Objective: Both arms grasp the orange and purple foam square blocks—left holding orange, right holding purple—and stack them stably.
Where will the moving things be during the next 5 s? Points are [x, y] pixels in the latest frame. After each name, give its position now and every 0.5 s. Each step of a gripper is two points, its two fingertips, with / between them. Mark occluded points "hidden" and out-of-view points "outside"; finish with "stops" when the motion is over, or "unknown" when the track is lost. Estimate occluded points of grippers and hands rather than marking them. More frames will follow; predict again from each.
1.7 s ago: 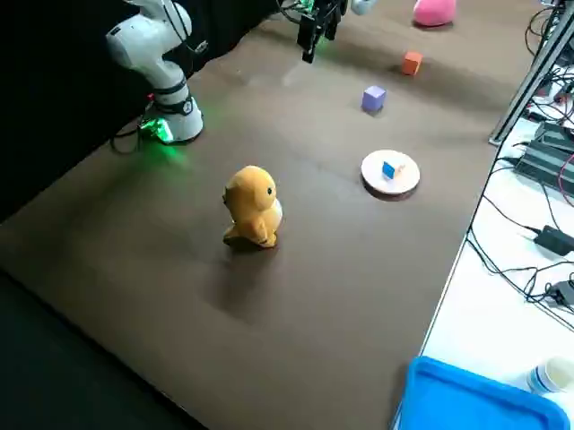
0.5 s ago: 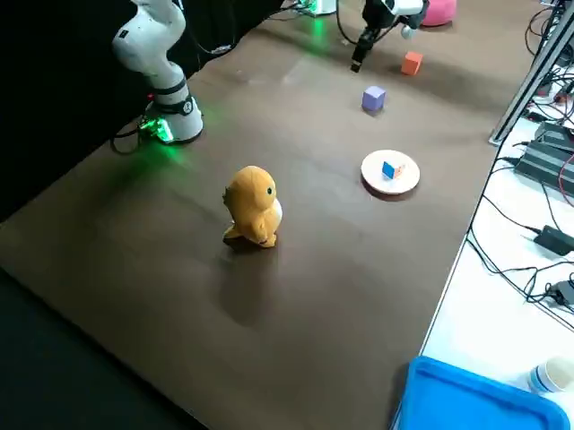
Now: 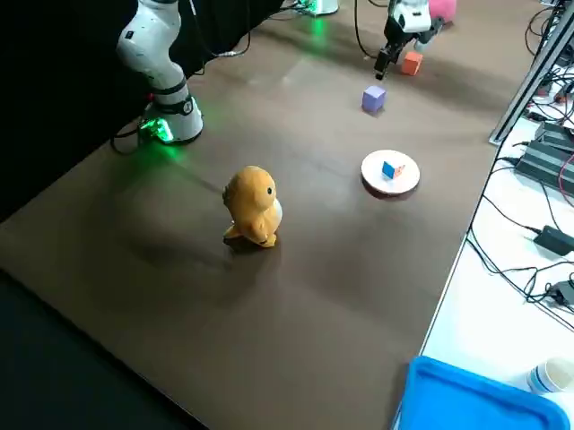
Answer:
left gripper: [378, 78]/[394, 61] [377, 89]/[392, 74] [373, 89]/[391, 78] [367, 82]/[390, 76] [365, 80]/[389, 81] [364, 80]/[388, 86] [364, 82]/[388, 92] [366, 86]/[388, 97] [365, 88]/[386, 99] [363, 89]/[383, 100] [368, 87]/[386, 97]
right gripper: outside outside outside [414, 23]/[435, 31] [412, 30]/[433, 38] [409, 39]/[430, 46] [406, 45]/[427, 52] [404, 48]/[424, 55] [403, 50]/[423, 57] [403, 53]/[422, 60] [403, 57]/[420, 65]

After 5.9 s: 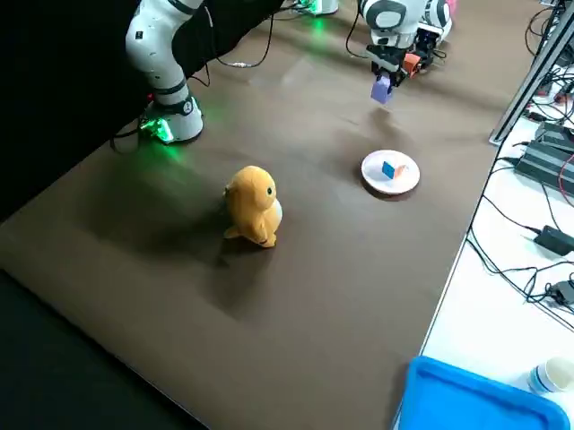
purple foam block: [382, 89] [384, 87] [385, 79] [385, 71] stops
orange foam block: [410, 64] [405, 70] [393, 77] [381, 85] [380, 88] stops
left gripper: [376, 82]/[390, 91] [377, 80]/[392, 90] [378, 73]/[393, 82] [378, 65]/[394, 74] [377, 64]/[393, 73] [375, 64]/[392, 73] [375, 66]/[391, 76] stops
right gripper: [403, 65]/[416, 73] [398, 71]/[411, 78] [386, 76]/[401, 83] [375, 81]/[390, 89] [373, 84]/[388, 92] stops

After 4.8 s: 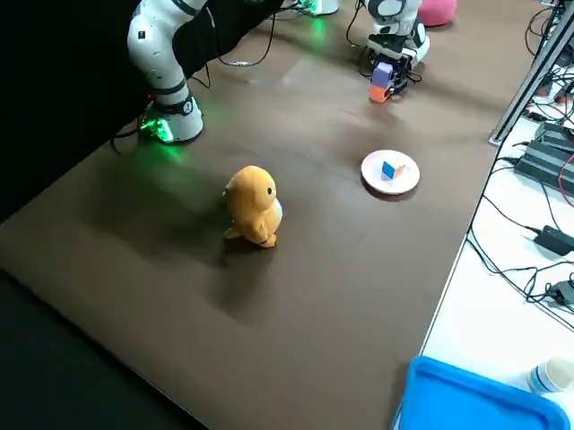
left gripper: [373, 67]/[394, 79] [372, 67]/[394, 79] [370, 67]/[394, 79] [370, 65]/[395, 78] [372, 60]/[398, 73] [374, 56]/[400, 68] [371, 52]/[398, 58] [362, 52]/[391, 47] [348, 71]/[370, 51] [339, 70]/[361, 50] [329, 69]/[351, 50]
right gripper: [374, 87]/[389, 94] [374, 87]/[389, 94] [374, 87]/[389, 94] [374, 87]/[390, 94] [373, 86]/[392, 95] [372, 85]/[394, 96] [378, 80]/[400, 90] [391, 68]/[412, 77] [409, 47]/[432, 52] outside outside

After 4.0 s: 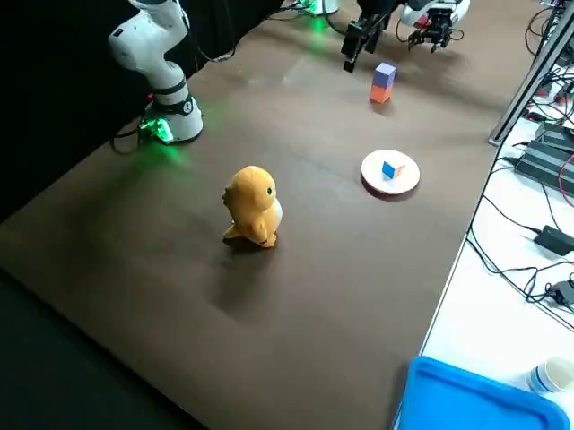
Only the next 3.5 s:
left gripper: [348, 71]/[370, 51] [339, 70]/[361, 50] [329, 69]/[351, 50] [322, 69]/[343, 49] stops

